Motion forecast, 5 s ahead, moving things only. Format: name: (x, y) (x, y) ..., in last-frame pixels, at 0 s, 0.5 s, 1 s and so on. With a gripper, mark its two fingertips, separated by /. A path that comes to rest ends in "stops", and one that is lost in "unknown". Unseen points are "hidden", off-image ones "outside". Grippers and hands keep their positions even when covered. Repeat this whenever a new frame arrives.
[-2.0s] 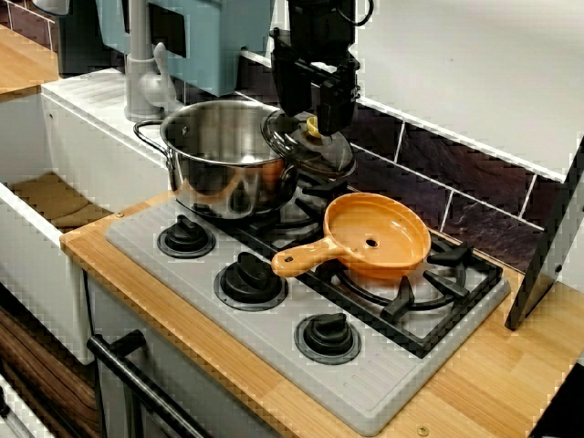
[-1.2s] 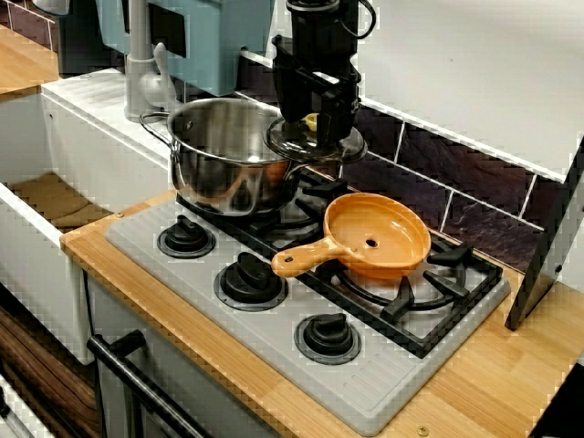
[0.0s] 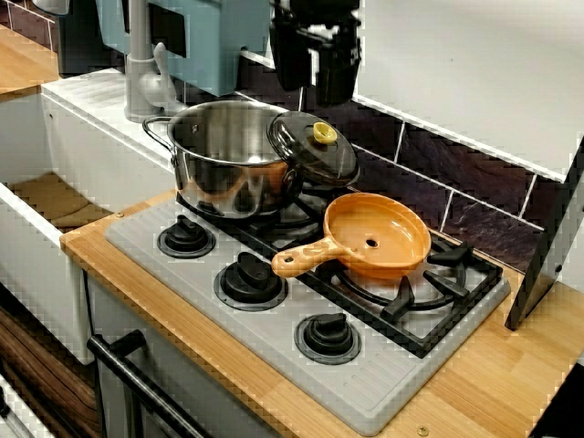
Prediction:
black robot gripper: (292, 87)/(332, 103) (287, 110)/(325, 135) (283, 151)/(321, 181) (290, 192)/(329, 222) (291, 214)/(331, 247) (293, 234)/(330, 273) (295, 242)/(330, 277) (292, 250)/(326, 288) (293, 258)/(317, 287) (292, 259)/(313, 281) (292, 254)/(314, 276)

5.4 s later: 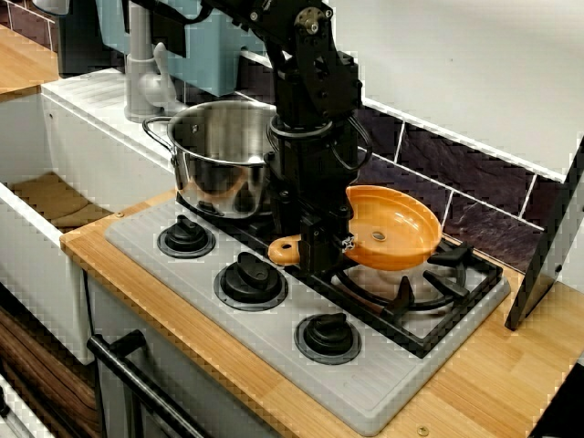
orange frying pan: (365, 229) (373, 211) (372, 176) (358, 132) (332, 98) (299, 52) (251, 32) (226, 45) (228, 60) (232, 72) (235, 84)
black robot gripper: (291, 249)/(315, 271) (296, 230)/(319, 254) (291, 195)/(316, 216) (276, 149)/(302, 170) (254, 115)/(281, 134) (225, 68)/(252, 83) (185, 50)/(210, 64) (164, 64)/(187, 78) (169, 81)/(191, 95) (173, 92)/(195, 107) (176, 104)/(198, 120)

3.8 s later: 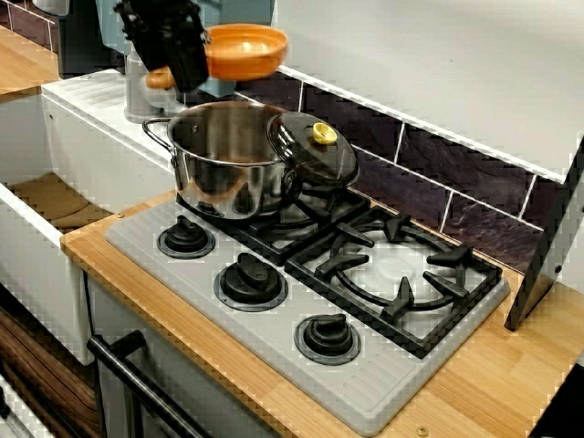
glass lid with yellow knob: (314, 150) (314, 150) (314, 150) (314, 150) (341, 175) (369, 202) (372, 215) (375, 228) (377, 235) stops
orange frying pan: (227, 56) (230, 67) (233, 79) (237, 91) (234, 100) (230, 107) stops
black robot gripper: (168, 76)/(190, 90) (171, 88)/(193, 103) (175, 100)/(197, 115) (178, 112)/(200, 127) (175, 119)/(204, 135) (172, 122)/(210, 139) (179, 117)/(217, 132) (186, 111)/(224, 125) (198, 108)/(236, 121) (215, 108)/(254, 124) (261, 134)/(300, 155)

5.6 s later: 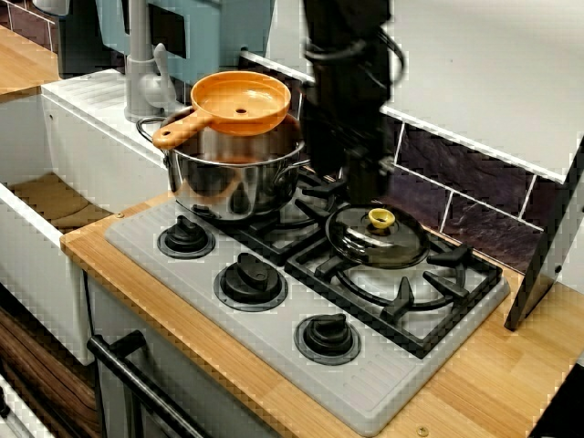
black robot gripper: (324, 173)/(363, 203) (354, 196)/(394, 228) (363, 201)/(402, 233) (366, 203)/(402, 235) (365, 200)/(401, 231) (363, 195)/(400, 226) (363, 199)/(399, 230) (363, 203)/(398, 234) (365, 210)/(394, 235) (367, 219)/(388, 237) (368, 225)/(384, 238)

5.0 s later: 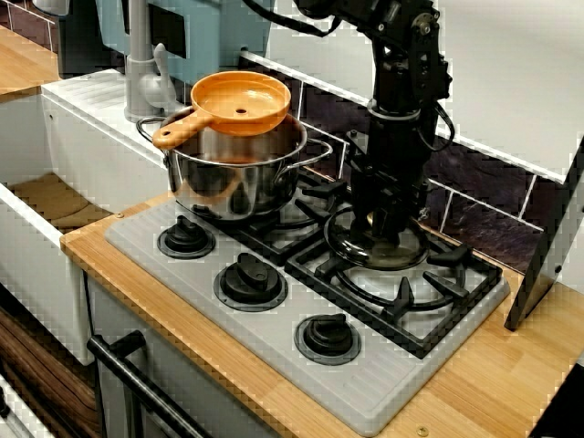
glass lid with yellow knob: (376, 237) (374, 223) (372, 209) (366, 183) (360, 145) (335, 118) (303, 92) (264, 68) (251, 56) (245, 51) (243, 64)
black robot gripper: (368, 225)/(384, 238) (364, 208)/(381, 220) (360, 191)/(378, 203) (351, 166)/(370, 177) (341, 128)/(360, 138) (316, 102)/(335, 111) (283, 77)/(303, 85) (244, 53)/(264, 61) (230, 42)/(250, 48) (226, 38)/(245, 45) (224, 49)/(244, 58)

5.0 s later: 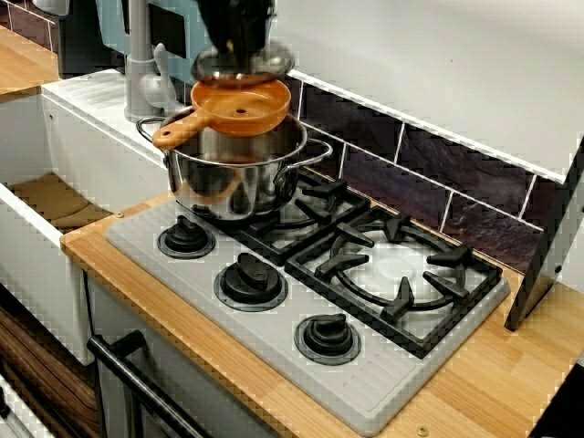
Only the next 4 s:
glass lid with yellow knob: (243, 64) (235, 79) (235, 79) (236, 82) (237, 86) (239, 90) stops
black robot gripper: (224, 49)/(244, 58) (217, 65)/(235, 74) (217, 65)/(235, 74) (217, 65)/(239, 76) (217, 66)/(245, 79) (216, 66)/(251, 82) (216, 67)/(254, 83) (202, 60)/(241, 76) (188, 71)/(227, 87)

